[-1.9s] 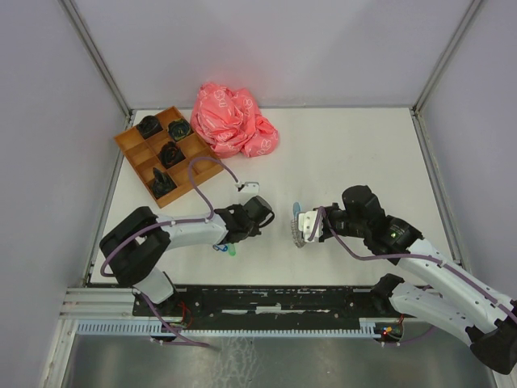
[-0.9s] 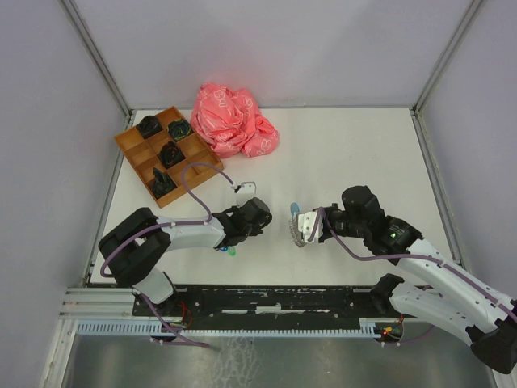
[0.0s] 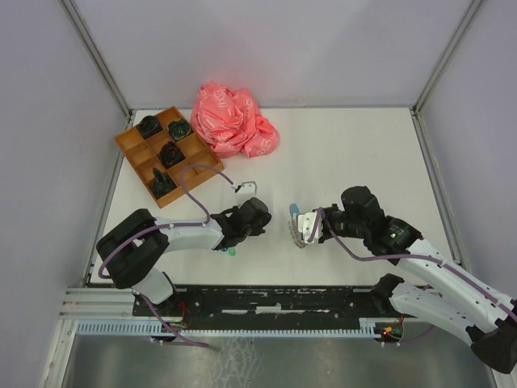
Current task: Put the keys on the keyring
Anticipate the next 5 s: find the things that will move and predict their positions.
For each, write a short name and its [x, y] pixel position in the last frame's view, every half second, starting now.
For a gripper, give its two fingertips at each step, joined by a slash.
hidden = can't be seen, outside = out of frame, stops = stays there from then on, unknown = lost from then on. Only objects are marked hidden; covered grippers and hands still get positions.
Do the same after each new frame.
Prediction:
small silver key: hidden hidden hidden [257, 209] [261, 205] [270, 210] [280, 218] [287, 222] [290, 222] stops
robot's left gripper: [258, 223]/[259, 223] [258, 224]/[259, 224] [258, 223]/[258, 223] [256, 205]/[256, 205] [258, 201]/[258, 201] [270, 208]/[270, 208] [279, 216]/[279, 216] [287, 220]/[287, 220] [290, 221]/[290, 221] stops

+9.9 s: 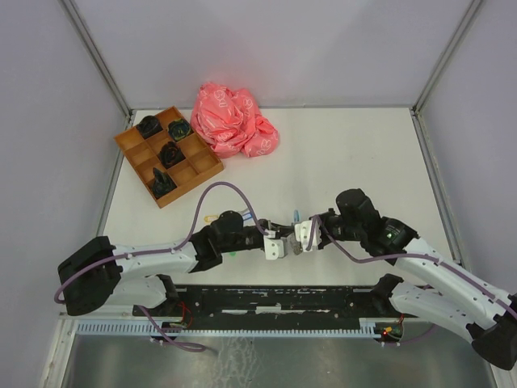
metal keyring holder with blue handle: [296, 232] [293, 236] stops
small silver key: [293, 229] [293, 232] [292, 234] [292, 233] [291, 232] [289, 232] [287, 232] [283, 229] stops
robot's right gripper: [302, 225]/[302, 225] [301, 227]/[300, 220] [298, 227]/[298, 222] [297, 226]/[297, 226] [299, 226]/[299, 226] [298, 225]/[298, 225] [298, 225]/[298, 225] [295, 228]/[295, 228] [290, 235]/[290, 235] [293, 229]/[293, 229] [294, 224]/[294, 224]

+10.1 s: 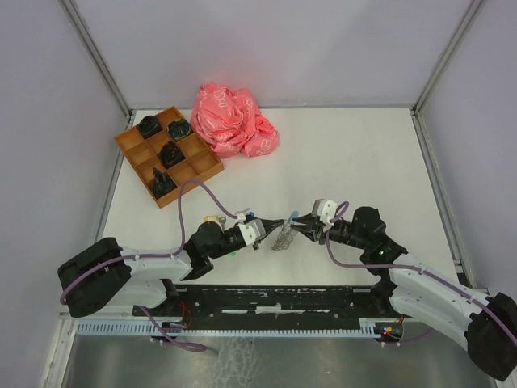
small silver key: [284, 221] [284, 222] [284, 222] [284, 223] [286, 226] [287, 231] [288, 236] [287, 235] [284, 232] stops
robot's left gripper: [284, 221]/[284, 221] [284, 221]/[284, 221] [284, 222]/[284, 222] [284, 222]/[284, 222] [287, 227]/[287, 227] [289, 229]/[289, 229] [290, 235]/[290, 235] [288, 231]/[288, 231] [281, 229]/[281, 229] stops
robot's right gripper: [290, 226]/[292, 220] [288, 230]/[290, 225] [289, 224]/[290, 221] [289, 222]/[289, 222] [292, 225]/[292, 225] [292, 226]/[292, 226] [287, 230]/[287, 230] [286, 228]/[286, 228] [291, 234]/[291, 231] [294, 232]/[295, 223] [287, 231]/[288, 223]

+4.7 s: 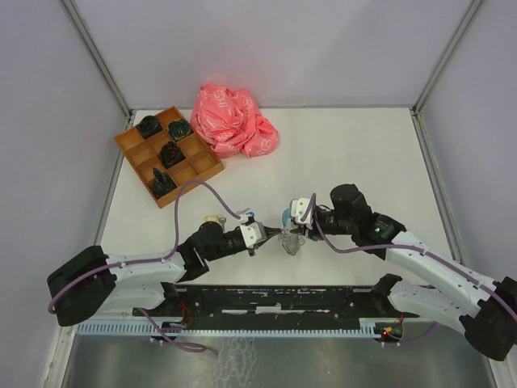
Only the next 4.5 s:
metal keyring holder with blue handle: [292, 232] [293, 233] [293, 233] [294, 234] [296, 237] [296, 238] [295, 238] [294, 238] [293, 242] [290, 248]
small silver key: [282, 232] [283, 232] [282, 234] [284, 236] [284, 243] [282, 243] [281, 242] stops
robot's left gripper: [281, 230]/[281, 230] [282, 230]/[282, 230] [282, 231]/[282, 231] [285, 235]/[285, 235] [285, 241]/[285, 241] [285, 241]/[285, 241] [282, 240]/[282, 240] stops
robot's right gripper: [290, 231]/[291, 221] [287, 231]/[287, 225] [288, 230]/[288, 230] [290, 234]/[290, 234] [290, 240]/[290, 240] [290, 240]/[290, 240] [296, 240]/[294, 230] [294, 240]/[293, 232] [289, 240]/[289, 233] [290, 247]/[290, 240]

